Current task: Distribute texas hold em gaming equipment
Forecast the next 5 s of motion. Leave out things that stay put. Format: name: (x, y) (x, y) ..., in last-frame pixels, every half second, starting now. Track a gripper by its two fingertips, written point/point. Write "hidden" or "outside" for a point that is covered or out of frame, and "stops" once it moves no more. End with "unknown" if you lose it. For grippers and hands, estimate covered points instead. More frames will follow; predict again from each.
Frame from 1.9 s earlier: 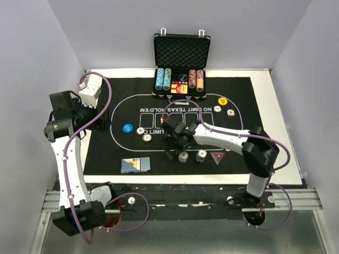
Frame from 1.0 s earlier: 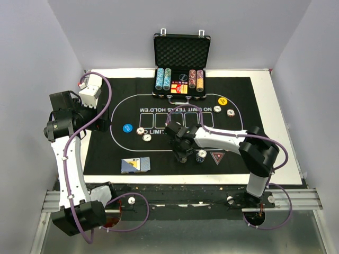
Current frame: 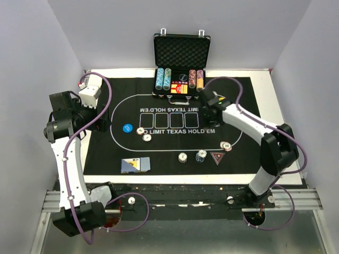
grey and white poker chip: (212, 125) (226, 135) (236, 144) hidden hidden hidden hidden hidden hidden (237, 144) (237, 144)
robot's right gripper: (201, 127)/(210, 127) (229, 136)/(237, 139) (231, 141)/(244, 146) (210, 125)/(228, 129) (190, 151)/(208, 149) (195, 157)/(211, 155) (195, 156)/(206, 154) (197, 155)/(205, 154) (187, 141)/(196, 140) (142, 134)/(150, 131) (135, 142)/(143, 140)

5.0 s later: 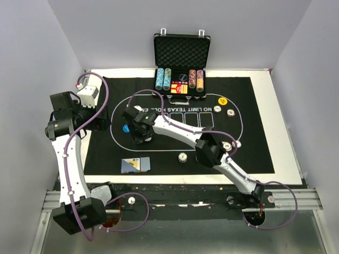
blue and white poker chip: hidden hidden hidden hidden (200, 154) (200, 154) (200, 154) (200, 154) (208, 141) (222, 120) (221, 118)
blue and white poker chip: hidden hidden hidden hidden (200, 156) (200, 156) (200, 155) (200, 155) (204, 145) (210, 132) (210, 132)
robot's right gripper: (135, 142)/(143, 140) (130, 147)/(138, 144) (127, 146)/(139, 142) (150, 138)/(167, 133) (189, 153)/(207, 151) (192, 152)/(207, 151) (195, 155)/(206, 154) (196, 154)/(204, 153) (203, 134)/(212, 135) (219, 118)/(227, 120) (216, 115)/(229, 118)

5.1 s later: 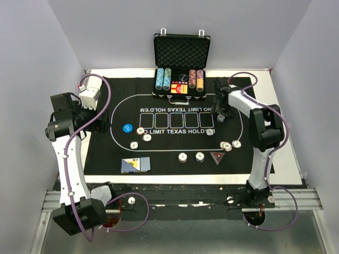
blue and white poker chip: (210, 132) (210, 132) (210, 132) hidden hidden hidden (215, 117) stops
robot's right gripper: (216, 115)/(229, 118) (203, 127)/(213, 128) (206, 137)/(211, 138) (208, 130)/(212, 131) (214, 123)/(216, 124) (212, 118)/(217, 119) (193, 131)/(207, 131) (190, 151)/(203, 149) (191, 158)/(203, 155) (195, 160)/(206, 159) (195, 161)/(203, 160)

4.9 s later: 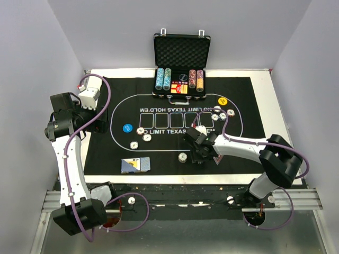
robot's left gripper: (91, 121)/(110, 125) (91, 120)/(110, 124) (91, 120)/(110, 124) (91, 120)/(110, 124) (91, 120)/(110, 124) (90, 120)/(110, 125) (90, 121)/(110, 125) (90, 121)/(110, 125) (93, 124)/(111, 131) (117, 146)/(125, 163) (124, 148)/(128, 165)
robot's right gripper: (195, 161)/(204, 159) (190, 164)/(199, 162) (191, 164)/(199, 162) (191, 164)/(199, 162) (200, 153)/(208, 153) (212, 145)/(220, 145) (211, 145)/(223, 146) (208, 135)/(221, 136) (202, 136)/(211, 136) (190, 126)/(205, 127) (176, 133)/(191, 130)

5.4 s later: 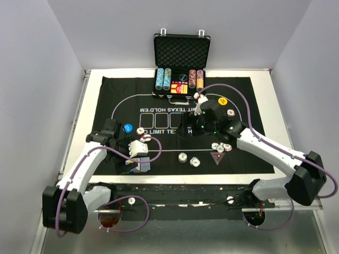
blue card deck box: (136, 165) (136, 165) (135, 165) (135, 165) (138, 155) (141, 144) (144, 142) (146, 142) (146, 141) (146, 141) (145, 139)
blue-backed playing card: (139, 165) (139, 165) (139, 165) (139, 165) (141, 155) (144, 144) hidden hidden (150, 140) (150, 140) (149, 137)
robot's left gripper: (128, 154)/(130, 172) (131, 156)/(131, 174) (133, 157)/(134, 174) (133, 160)/(133, 174) (134, 149)/(135, 163) (137, 137)/(138, 151) (138, 135)/(140, 149) (140, 135)/(141, 149) (140, 134)/(142, 148) (136, 122)/(142, 142) (135, 131)/(139, 151)
robot's right gripper: (176, 132)/(191, 128) (179, 128)/(194, 125) (180, 129)/(195, 126) (181, 129)/(197, 126) (176, 138)/(189, 136) (162, 140)/(170, 141) (149, 140)/(156, 142) (142, 141)/(149, 143) (143, 139)/(145, 140) (147, 141)/(148, 142) (146, 138)/(147, 140)

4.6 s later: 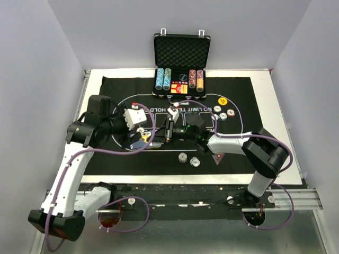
blue-backed playing card: (150, 140) (149, 137) (150, 135) (149, 136) (148, 136) (149, 138) (149, 139) (152, 138) (158, 137) (159, 136) (170, 123)
robot's left gripper: (133, 120)/(140, 140) (136, 131)/(139, 152) (135, 131)/(137, 149) (134, 132)/(137, 149) (134, 133)/(137, 148) stops
robot's right gripper: (148, 140)/(149, 141) (145, 137)/(146, 139) (144, 136)/(144, 138) (142, 136)/(143, 138) (142, 137)/(143, 139) (143, 137)/(146, 141) (147, 135)/(154, 138) (153, 137)/(160, 140) (161, 136)/(165, 138) (164, 134)/(165, 135) (175, 121)/(175, 121)

